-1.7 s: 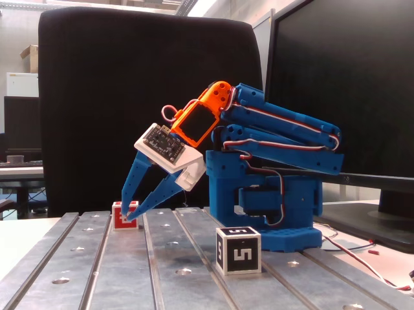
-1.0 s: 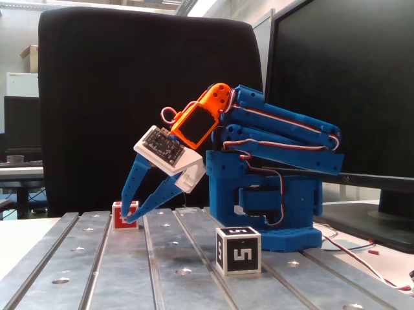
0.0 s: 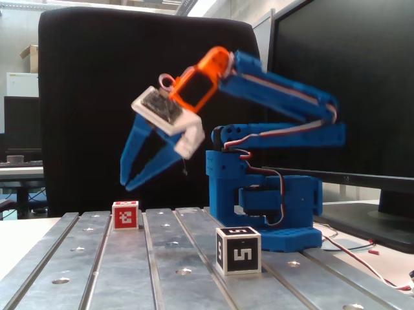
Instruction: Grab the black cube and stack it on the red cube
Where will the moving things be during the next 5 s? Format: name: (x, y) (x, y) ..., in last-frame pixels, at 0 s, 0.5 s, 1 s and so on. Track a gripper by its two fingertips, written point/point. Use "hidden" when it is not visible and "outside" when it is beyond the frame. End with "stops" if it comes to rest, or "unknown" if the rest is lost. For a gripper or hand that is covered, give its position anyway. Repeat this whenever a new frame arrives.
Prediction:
gripper: (114, 177)/(114, 177) (97, 157)/(97, 157) (130, 175)/(130, 175) (180, 199)/(180, 199) (193, 203)/(193, 203) (193, 218)/(193, 218) (192, 222)/(192, 222) (191, 227)/(196, 221) (203, 224)/(208, 212) (209, 228)/(213, 211) (218, 230)/(223, 213)

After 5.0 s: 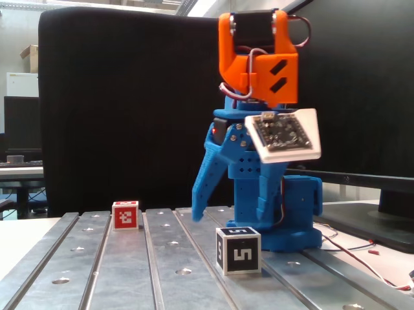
black cube: (239, 251) (239, 251) (239, 251) (239, 251) (242, 251) (245, 250) (243, 242) (221, 222) (177, 205) (132, 188) (109, 179)
gripper: (218, 230)/(223, 213) (217, 239)/(221, 222) (219, 250)/(223, 231) (220, 268)/(224, 247) (220, 272)/(223, 257) (220, 272)/(222, 259) (220, 272)/(222, 259) (204, 235)/(210, 226) (161, 212)/(166, 207) (125, 208)/(131, 201) (120, 191)/(121, 187)

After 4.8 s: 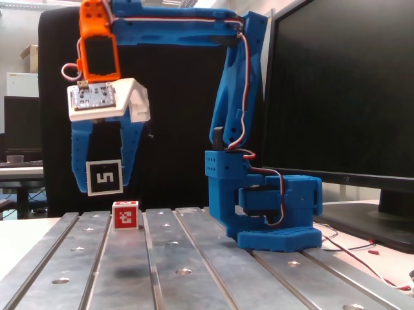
black cube: (105, 178) (115, 182) (125, 186) (127, 187) (125, 187) (122, 186) (122, 187) (123, 188) (124, 190) stops
gripper: (117, 193)/(121, 188) (125, 186)/(124, 184) (126, 192)/(127, 189) (128, 198)/(130, 194) (125, 198)/(127, 195) (123, 198)/(125, 195) (121, 198)/(123, 194) (123, 198)/(124, 194) (123, 198)/(124, 194) (125, 203)/(126, 199) (126, 202)/(127, 197)

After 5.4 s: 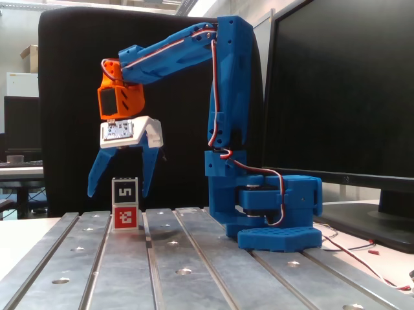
gripper: (130, 199)/(131, 193) (129, 184)/(131, 180) (117, 166)/(117, 163) (88, 165)/(90, 164) (92, 193)/(95, 191) (119, 210)/(121, 208) (120, 216)/(123, 214) (121, 221)/(124, 219) (115, 221)/(118, 220) (121, 223)/(123, 221) (128, 227)/(129, 224)

